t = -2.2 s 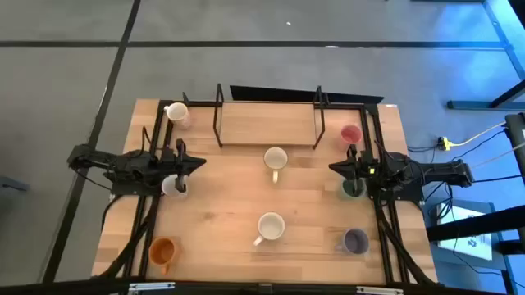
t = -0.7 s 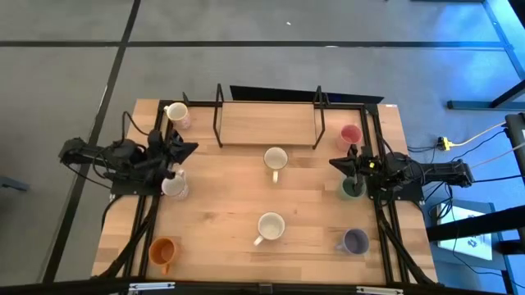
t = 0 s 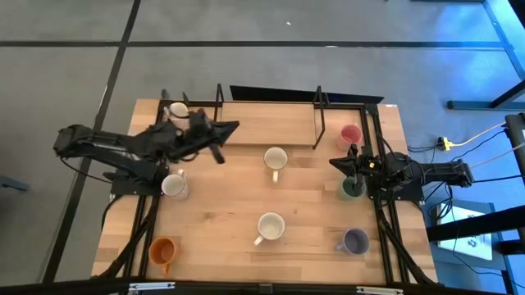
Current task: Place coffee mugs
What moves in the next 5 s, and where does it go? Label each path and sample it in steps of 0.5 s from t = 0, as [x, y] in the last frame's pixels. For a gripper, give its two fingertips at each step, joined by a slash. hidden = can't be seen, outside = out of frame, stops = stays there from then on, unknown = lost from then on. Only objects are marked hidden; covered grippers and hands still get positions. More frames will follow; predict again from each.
yellow mug with white interior: [276, 161] [276, 161] [276, 161] [276, 161] [276, 161] [276, 160] [275, 160] [274, 161] [274, 152] [265, 126] [247, 104]
robot's left gripper: [241, 122]/[241, 122] [267, 120]/[272, 126] [279, 131]/[283, 138] [275, 147]/[278, 154] [273, 147]/[277, 154] [271, 144]/[274, 151] [271, 147]/[273, 152] [272, 149]/[273, 150] [275, 143]/[275, 144] [262, 109]/[262, 110] [237, 84]/[237, 85]

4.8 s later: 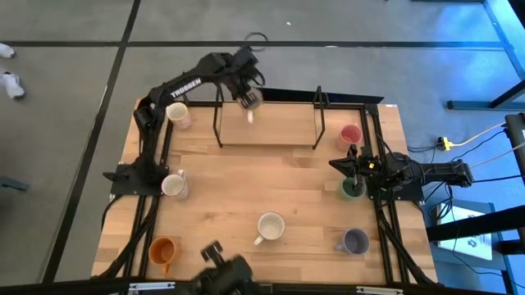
yellow mug with white interior: [251, 104] [240, 103] [238, 103] [238, 104] [237, 105] [236, 106] stops
robot's left gripper: [245, 90]/[245, 91] [231, 90]/[232, 91] [231, 92]/[232, 93] [232, 93]/[233, 94] [231, 94]/[232, 95] [229, 92]/[231, 95] [228, 86]/[230, 89] [248, 94]/[250, 98] [265, 148]/[265, 153] [264, 171]/[264, 176] [271, 181]/[271, 190]
robot's right gripper: [330, 163]/[330, 163] [330, 161]/[330, 161] [330, 160]/[330, 160] [330, 161]/[330, 161] [330, 163]/[330, 163] [330, 163]/[330, 163] [330, 163]/[330, 163] [331, 161]/[330, 159] [325, 165]/[324, 157] [295, 179]/[296, 171] [299, 193]/[300, 184]

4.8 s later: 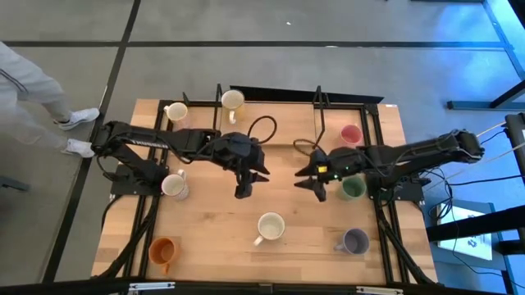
red mug with white interior: [271, 227] [271, 227] [271, 227] [271, 227] [271, 226] [273, 216] [273, 177] [267, 130] [261, 112] [258, 107] [257, 106]
robot's left gripper: [269, 174]/[269, 181] [270, 201]/[268, 211] [276, 207]/[275, 216] [277, 209]/[276, 217] [277, 211]/[275, 218] [276, 209]/[276, 211] [275, 162]/[276, 163] [262, 100]/[263, 101] [255, 96]/[256, 96] stops
robot's right gripper: [294, 186]/[295, 177] [303, 200]/[303, 190] [302, 198]/[303, 189] [304, 198]/[305, 189] [304, 197]/[306, 188] [303, 194]/[305, 184] [303, 181]/[307, 172] [304, 162]/[309, 154] [302, 156]/[308, 148] stops

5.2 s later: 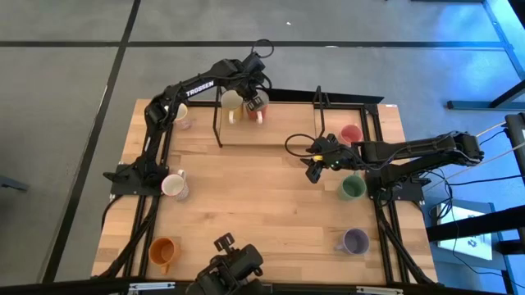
robot's left gripper: [251, 93]/[253, 96] [250, 88]/[252, 93] [263, 83]/[266, 88] [282, 107]/[283, 112] [301, 137]/[301, 143] [305, 155]/[305, 161] [287, 148]/[287, 154] [239, 148]/[240, 154] [223, 158]/[223, 164] [236, 162]/[237, 171] [241, 162]/[242, 171]
robot's right gripper: [300, 159]/[305, 151] [300, 159]/[305, 151] [301, 161]/[306, 153] [319, 163]/[323, 154] [349, 175]/[353, 167] [353, 173]/[358, 165] [336, 178]/[340, 169] [335, 173]/[340, 164] [325, 175]/[329, 166] [331, 185]/[334, 175] [357, 183]/[363, 175]

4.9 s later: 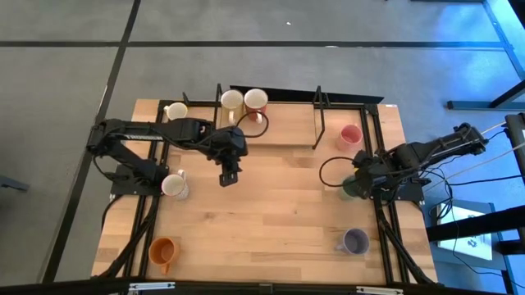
green mug: [351, 188] [351, 188] [351, 188] [346, 189] [334, 185] [323, 185] [306, 185] [298, 186] stops
robot's left gripper: [240, 162]/[241, 171] [244, 161]/[245, 171] [245, 161]/[245, 171] [245, 160]/[245, 170] [245, 160]/[245, 170] [245, 160]/[245, 170] [245, 160]/[245, 170] [246, 160]/[247, 170] [246, 162]/[247, 171] [252, 161]/[253, 170] [267, 163]/[269, 171]
robot's right gripper: [355, 181]/[361, 172] [352, 178]/[357, 172] [351, 181]/[355, 175] [350, 178]/[351, 178] [337, 176]/[337, 176] [326, 176]/[326, 176] [307, 175]/[307, 175] [299, 176]/[299, 175] [298, 179]/[299, 173] [311, 174]/[313, 164] [319, 185]/[320, 175]

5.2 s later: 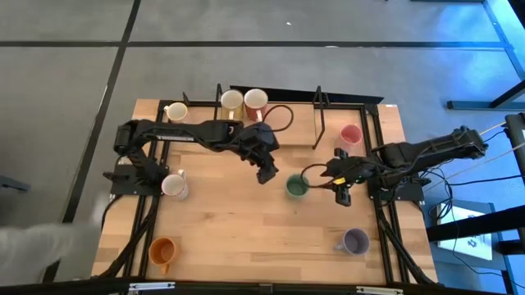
green mug: [297, 186] [297, 186] [297, 186] [297, 186] [297, 186] [297, 186] [297, 186] [296, 181] [291, 156] [287, 130] [283, 110]
robot's left gripper: [274, 161]/[278, 171] [287, 157]/[291, 169] [291, 160]/[295, 171] [296, 160]/[300, 172] [293, 159]/[297, 171] [295, 169]/[298, 180] [293, 170]/[297, 181] [296, 174]/[297, 178] [295, 173]/[295, 174] [291, 128]/[291, 128] [279, 97]/[280, 97]
robot's right gripper: [321, 188]/[321, 178] [328, 186]/[328, 175] [338, 177]/[339, 167] [340, 176]/[341, 166] [340, 175]/[341, 165] [340, 173]/[341, 164] [340, 173]/[341, 163] [340, 172]/[341, 162] [340, 172]/[341, 162] [339, 171]/[341, 162] [339, 165]/[342, 156]

